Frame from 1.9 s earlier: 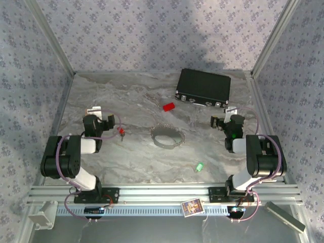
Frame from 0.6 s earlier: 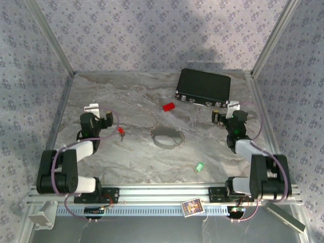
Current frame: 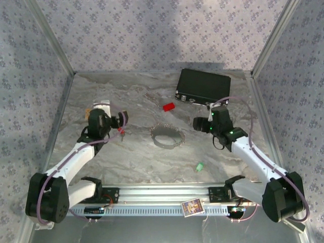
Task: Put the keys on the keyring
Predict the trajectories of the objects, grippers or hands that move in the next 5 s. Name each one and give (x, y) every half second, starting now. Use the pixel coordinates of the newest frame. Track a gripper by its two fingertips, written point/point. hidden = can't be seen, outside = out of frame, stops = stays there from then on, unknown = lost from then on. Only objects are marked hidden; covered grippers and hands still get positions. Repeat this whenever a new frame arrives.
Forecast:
robot's left gripper: (107, 113)/(124, 112) (130, 127)/(146, 126) (131, 130)/(147, 128) (128, 127)/(143, 123) (126, 128)/(142, 124) (126, 128)/(142, 124) (125, 128)/(141, 123) (124, 128)/(140, 124) (124, 129)/(140, 124) stops
robot's right gripper: (196, 121)/(209, 122) (183, 143)/(188, 143) (172, 140)/(176, 139) (173, 143)/(177, 142) (173, 144)/(177, 143) (175, 144)/(178, 143) (174, 144)/(178, 143) (173, 144)/(177, 143) (177, 145)/(180, 144) (179, 144)/(180, 143) (179, 142)/(179, 142)

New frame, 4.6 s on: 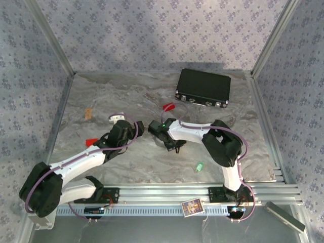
grey metal keyring plate with small rings: (168, 136) (168, 134) (168, 132) (167, 133) (165, 136) (165, 139) (165, 141) (165, 143) (164, 143) (164, 144) (161, 145)
robot's left gripper: (124, 129)/(139, 124) (121, 126)/(137, 122) (122, 116)/(134, 118) (129, 110)/(138, 115) (147, 115)/(150, 120) (160, 130)/(161, 135) (162, 132)/(162, 137) (162, 133)/(163, 136) (163, 134)/(163, 137) (163, 136)/(163, 136) (161, 139)/(161, 139)
robot's right gripper: (179, 143)/(180, 143) (178, 140)/(178, 140) (170, 130)/(170, 130) (171, 123)/(171, 123) (168, 129)/(168, 128) (166, 131)/(166, 130) (164, 131)/(164, 131) (164, 134)/(164, 134) (164, 134)/(164, 134) (163, 134)/(163, 134) (172, 140)/(174, 132)

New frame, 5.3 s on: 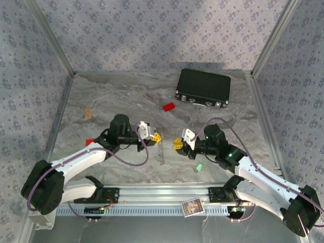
grey metal keyring plate with small rings: (161, 146) (162, 149) (163, 151) (165, 152) (166, 152) (166, 151) (166, 150) (164, 146) (164, 144) (165, 147) (166, 150)
robot's right gripper: (173, 146)/(174, 143) (167, 145)/(168, 141) (165, 147)/(166, 142) (164, 144)/(164, 144) (164, 142)/(164, 142) (164, 144)/(164, 144) (167, 146)/(167, 142) (170, 148)/(171, 144) (169, 148)/(170, 145) (168, 145)/(169, 141) (166, 145)/(167, 142)

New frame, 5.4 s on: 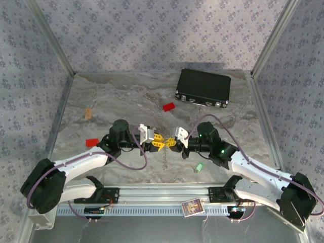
grey metal keyring plate with small rings: (165, 151) (166, 148) (166, 148) (166, 149) (166, 150) (164, 150) (162, 150) (162, 150) (162, 149) (158, 142) (158, 137)
robot's left gripper: (164, 141)/(165, 145) (163, 139)/(163, 145) (161, 138)/(162, 146) (161, 140)/(162, 147) (157, 140)/(158, 146) (160, 144)/(161, 149) (161, 144)/(161, 147) (161, 144)/(161, 147) (161, 143)/(161, 143) (154, 131)/(154, 131) (152, 126)/(152, 126)
robot's right gripper: (166, 144)/(166, 144) (167, 143)/(167, 143) (168, 143)/(168, 143) (166, 143)/(166, 143) (167, 144)/(167, 144) (164, 144)/(164, 144) (163, 144)/(163, 144) (163, 144)/(163, 144) (163, 146)/(163, 140) (166, 146)/(167, 140) (156, 146)/(157, 142)

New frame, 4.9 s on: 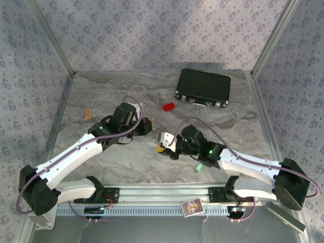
grey metal keyring plate with small rings: (158, 138) (157, 138) (155, 139) (155, 140) (155, 141) (155, 141) (155, 141) (156, 141) (160, 140) (168, 139) (166, 143)
robot's left gripper: (152, 126)/(152, 126) (152, 131)/(152, 130) (153, 138)/(153, 138) (155, 140)/(155, 140) (155, 141)/(155, 141) (155, 140)/(155, 140) (155, 140)/(155, 140) (139, 130)/(144, 117) (132, 107)/(143, 109) (141, 112)/(148, 120) (154, 129)/(157, 136)
robot's right gripper: (157, 148)/(158, 144) (155, 137)/(157, 132) (157, 141)/(159, 137) (156, 145)/(157, 141) (156, 144)/(158, 140) (155, 141)/(156, 138) (155, 139)/(155, 139) (157, 138)/(157, 138) (161, 136)/(161, 136) (170, 133)/(170, 132) (169, 138)/(169, 138)

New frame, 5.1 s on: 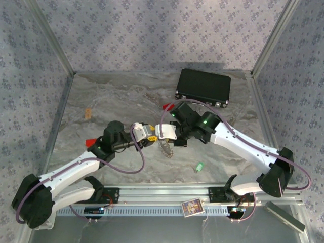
grey metal keyring plate with small rings: (165, 144) (165, 146) (168, 151) (167, 156) (166, 156) (166, 156) (167, 156) (164, 150) stops
robot's left gripper: (154, 130)/(157, 136) (158, 135)/(160, 141) (158, 141)/(159, 146) (149, 132)/(154, 138) (124, 123)/(132, 124) (118, 125)/(126, 126) (117, 126)/(125, 127) (125, 128)/(131, 131) (142, 139)/(147, 144) (149, 141)/(152, 147) (153, 145)/(155, 150)
robot's right gripper: (168, 138)/(168, 138) (166, 141)/(166, 140) (167, 148)/(167, 147) (169, 157)/(169, 152) (165, 166)/(164, 160) (164, 167)/(162, 162) (164, 165)/(164, 165) (163, 160)/(163, 159) (162, 149)/(162, 148) stops

